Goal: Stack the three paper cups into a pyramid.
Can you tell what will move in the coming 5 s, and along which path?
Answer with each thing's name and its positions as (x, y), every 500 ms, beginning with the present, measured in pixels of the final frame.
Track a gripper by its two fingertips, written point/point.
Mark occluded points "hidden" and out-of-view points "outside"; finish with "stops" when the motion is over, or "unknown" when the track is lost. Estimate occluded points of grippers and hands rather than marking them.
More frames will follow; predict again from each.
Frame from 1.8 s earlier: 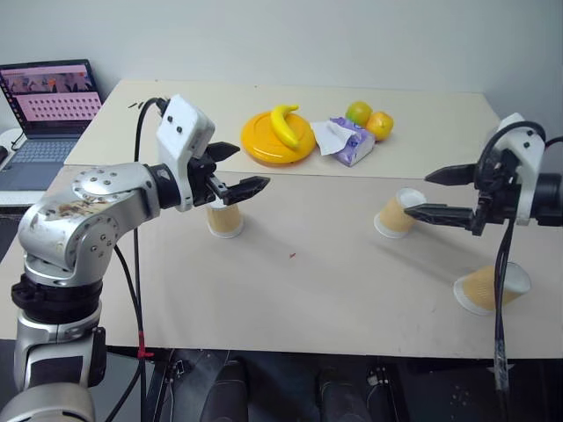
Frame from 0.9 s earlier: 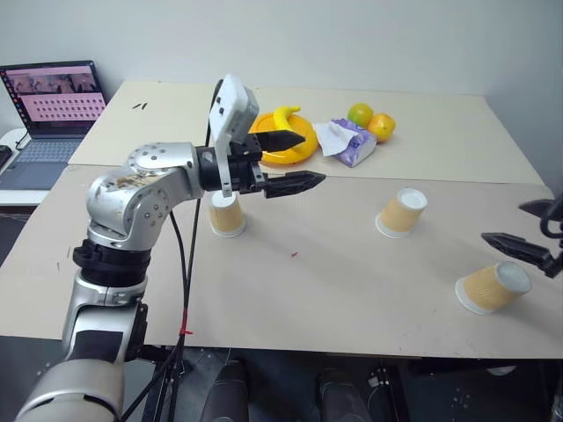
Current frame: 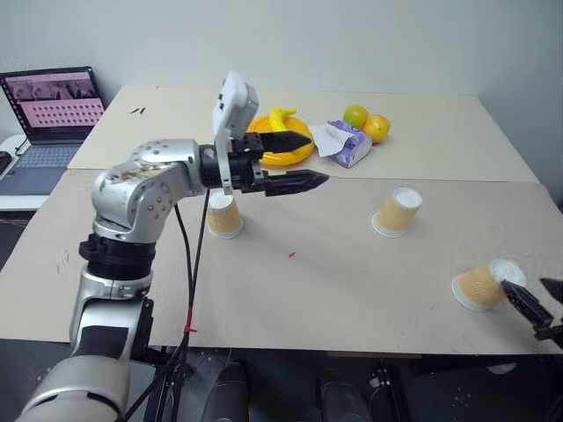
tan paper cup: (487, 282) (487, 282) (487, 282) (487, 282) (487, 282) (487, 282) (483, 270) (384, 207) (351, 223) (317, 238) (304, 244)
left gripper: (311, 141)/(329, 177) (309, 154)/(323, 193) (310, 156)/(324, 194) (311, 156)/(325, 194) (310, 155)/(324, 193) (309, 155)/(323, 193) (307, 156)/(323, 193) (285, 166)/(299, 206) (271, 174)/(288, 214) (256, 182)/(277, 222) (253, 189)/(273, 229)
right gripper: (540, 280)/(501, 281) (530, 270)/(493, 273) (524, 245)/(486, 251) (520, 245)/(483, 251) (514, 254)/(479, 259) (507, 258)/(476, 263) (502, 249)/(473, 255) (396, 174)/(373, 205) (355, 192)/(339, 224) (314, 209)/(306, 242) (331, 211)/(320, 243)

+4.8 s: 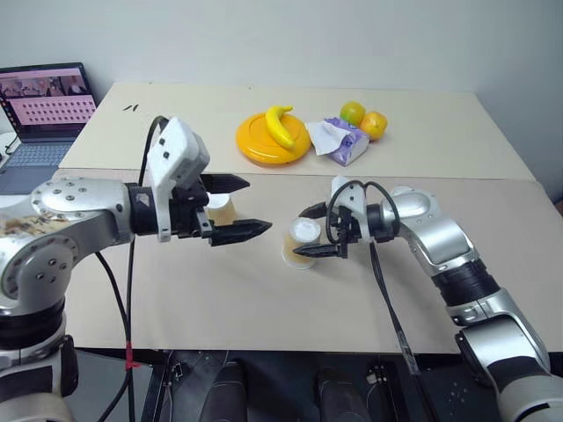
tan paper cup: (397, 212) (397, 212) (397, 212) (397, 212) (397, 212) (376, 210) (346, 212) (343, 231) (343, 240) (343, 245) (343, 245)
left gripper: (251, 184)/(273, 224) (256, 197)/(273, 236) (261, 209)/(273, 248) (266, 209)/(277, 249) (265, 203)/(279, 243) (257, 205)/(273, 246) (246, 212)/(263, 253) (248, 207)/(265, 248) (251, 204)/(268, 245) stops
right gripper: (298, 215)/(292, 251) (380, 205)/(362, 232) (454, 196)/(426, 216) (428, 201)/(404, 219) (409, 190)/(387, 208) (382, 183)/(363, 205) (351, 182)/(336, 210) (346, 203)/(332, 229) (340, 212)/(327, 238) (330, 217)/(318, 244) (357, 150)/(345, 186)

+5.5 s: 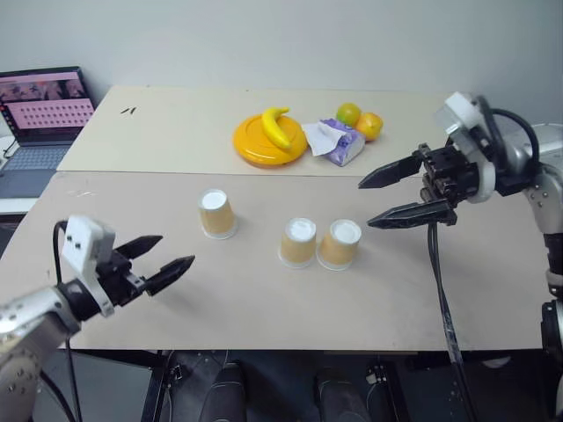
tan paper cup: (223, 214) (223, 214) (223, 214) (223, 214) (223, 214) (231, 208) (251, 194) (280, 184) (317, 181) (336, 186) (336, 201)
left gripper: (163, 236)/(195, 256) (169, 238)/(207, 253) (180, 220)/(219, 231) (198, 206)/(233, 220) (207, 191)/(241, 205) (220, 177)/(252, 193) (249, 160)/(274, 181) (287, 149)/(305, 177) (329, 144)/(346, 175) (349, 150)/(366, 181) (350, 165)/(366, 196)
right gripper: (358, 186)/(367, 223) (363, 183)/(371, 221) (375, 182)/(382, 222) (379, 179)/(384, 222) (383, 178)/(385, 222) (388, 186)/(388, 228) (397, 204)/(395, 243) (416, 197)/(406, 231) (431, 175)/(414, 207) (418, 178)/(402, 210) (406, 182)/(391, 213)

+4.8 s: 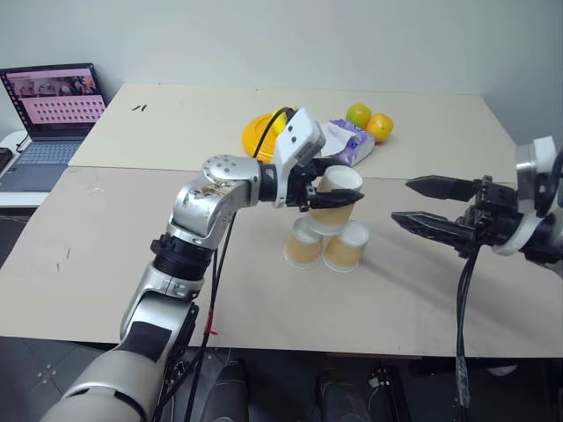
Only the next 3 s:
tan paper cup: (334, 200) (338, 203) (346, 214) (341, 215) (336, 219) stops
left gripper: (349, 164)/(365, 195) (351, 168)/(368, 197) (362, 179)/(376, 211) (358, 180)/(370, 213) (358, 174)/(374, 213) (347, 153)/(370, 192) (258, 168)/(284, 199)
right gripper: (406, 183)/(391, 215) (406, 180)/(391, 212) (406, 184)/(391, 215) (407, 182)/(392, 214) (409, 179)/(395, 210) (416, 182)/(401, 213) (442, 205)/(424, 237)

